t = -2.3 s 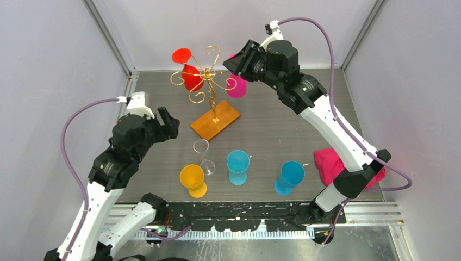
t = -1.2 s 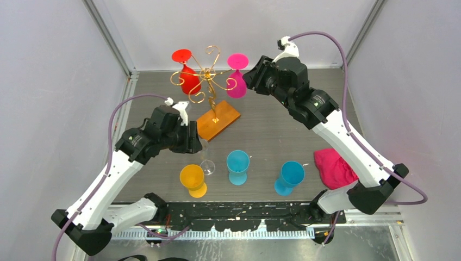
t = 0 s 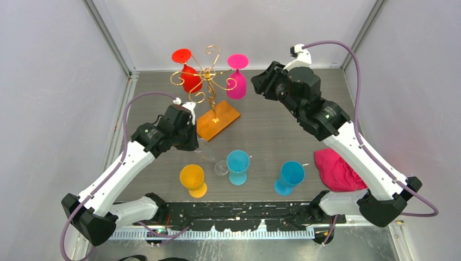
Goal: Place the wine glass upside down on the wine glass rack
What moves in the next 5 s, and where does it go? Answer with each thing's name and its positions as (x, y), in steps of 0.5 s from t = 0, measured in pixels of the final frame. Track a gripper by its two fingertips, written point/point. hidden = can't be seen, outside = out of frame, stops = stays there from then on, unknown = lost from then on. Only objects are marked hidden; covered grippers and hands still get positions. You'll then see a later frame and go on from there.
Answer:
clear wine glass: (210, 155) (202, 152) (183, 143) (150, 124) (136, 95) (142, 67) (175, 63) (197, 66) (208, 67) (223, 70) (224, 71)
robot's left gripper: (196, 145)/(198, 146) (192, 144)/(193, 144) (170, 141)/(171, 141) (134, 135)/(135, 135) (119, 113)/(120, 112) (124, 88)/(125, 88) (163, 79)/(163, 80) (171, 85)/(172, 85) (187, 82)/(187, 82) (200, 82)/(200, 82) (203, 81)/(203, 81)
robot's right gripper: (253, 79)/(263, 81) (254, 79)/(263, 81) (257, 78)/(266, 80) (258, 77)/(268, 80) (252, 79)/(262, 81) (243, 74)/(252, 76) (230, 65)/(238, 65) (253, 65)/(258, 67) (276, 44)/(268, 50) (275, 44)/(263, 52) (274, 44)/(262, 52)

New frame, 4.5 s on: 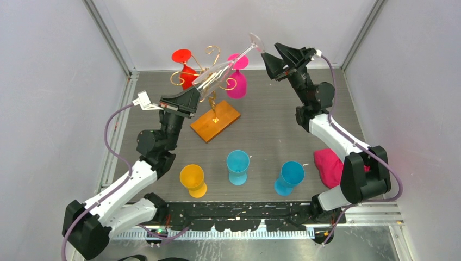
clear wine glass: (224, 70) (224, 71) (224, 72) (224, 73) (223, 76) (222, 75) (222, 75) (221, 75) (221, 76) (219, 75) (215, 76)
robot's left gripper: (200, 83)/(201, 83) (203, 81)/(203, 81) (205, 84)/(205, 84) (204, 88)/(204, 88) (203, 90)/(203, 90) (202, 90)/(202, 90) (201, 90)/(201, 90) (202, 90)/(202, 90) (203, 90)/(203, 90) (201, 89)/(201, 89) (194, 89)/(194, 90)
robot's right gripper: (276, 44)/(263, 52) (275, 43)/(262, 51) (267, 45)/(255, 53) (265, 46)/(254, 53) (264, 48)/(254, 54) (265, 49)/(254, 55) (264, 48)/(255, 53) (264, 45)/(255, 50) (258, 48)/(249, 53) (256, 50)/(249, 53) (251, 51)/(246, 54)

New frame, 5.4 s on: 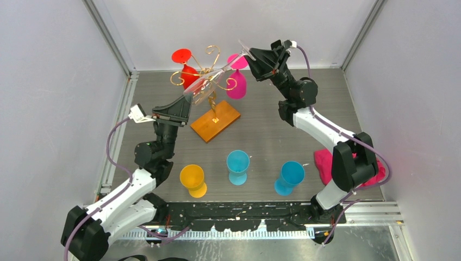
clear wine glass: (213, 76) (213, 75) (212, 72) (210, 65) (205, 56) (201, 48) (200, 43) (203, 35) (206, 24) (207, 25) (205, 30)
robot's left gripper: (191, 91)/(191, 91) (189, 94)/(190, 93) (185, 96)/(187, 95) (182, 98)/(184, 97) (178, 99)/(181, 98) (173, 98)/(177, 96) (174, 99)/(178, 97) (176, 99)/(180, 97) (183, 98)/(186, 97) (186, 100)/(189, 100) (190, 100)/(193, 100)
robot's right gripper: (250, 49)/(245, 52) (248, 47)/(244, 50) (247, 45)/(243, 47) (241, 44)/(239, 46) (235, 33)/(233, 34) (214, 25)/(214, 27) (211, 20)/(211, 21) (215, 13)/(215, 14) (219, 3)/(219, 4) (213, 14)/(213, 15) (212, 18)/(212, 19)

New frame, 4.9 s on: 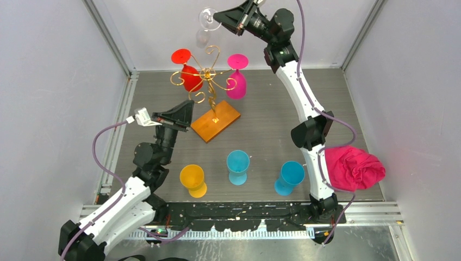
clear wine glass: (206, 27) (202, 38) (200, 42) (200, 50) (200, 56) stops
pink wine glass: (237, 77) (237, 77) (237, 77) (237, 77) (237, 77) (234, 75) (230, 74) (231, 75) (230, 78) (224, 80) (221, 81)
robot's right gripper: (212, 16)/(212, 17) (208, 25)/(209, 25) (204, 29)/(204, 30) (202, 35)/(203, 36) (200, 46)/(201, 47) (201, 45)/(201, 46) (201, 46)/(202, 46) stops

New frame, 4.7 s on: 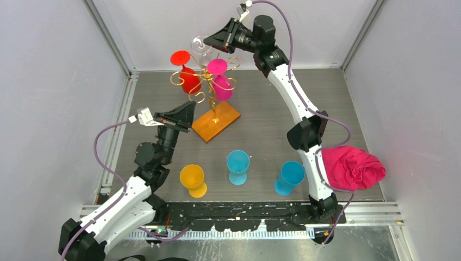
clear wine glass: (203, 53) (205, 56) (208, 55) (212, 52) (213, 51) (213, 52) stops
robot's left gripper: (191, 101)/(193, 101) (191, 101)/(193, 101) (191, 101)/(194, 101) (192, 101)/(194, 101) (194, 101)/(197, 101) (194, 101)/(196, 101) (193, 102)/(198, 102) (193, 102)/(200, 102) stops
robot's right gripper: (203, 42)/(204, 43) (207, 46)/(208, 47) (211, 46)/(212, 47) (219, 40)/(219, 41) (219, 33)/(219, 34) (217, 40)/(217, 41) (216, 39)/(217, 40) (216, 41)/(216, 41) (213, 42)/(214, 44) stops

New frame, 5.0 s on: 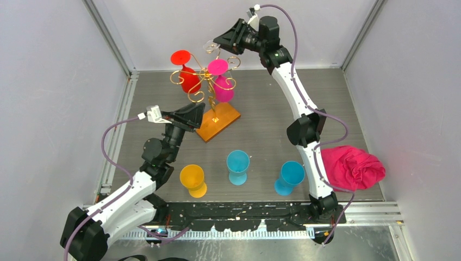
robot's right gripper: (213, 42)/(216, 46) (215, 43)/(219, 47) (216, 41)/(220, 45) (220, 42)/(225, 46) (237, 34)/(246, 39) (258, 56)/(274, 56) (254, 90)/(269, 87) (239, 101)/(254, 92) (227, 104)/(241, 91) (221, 102)/(236, 89) (217, 98)/(232, 84)

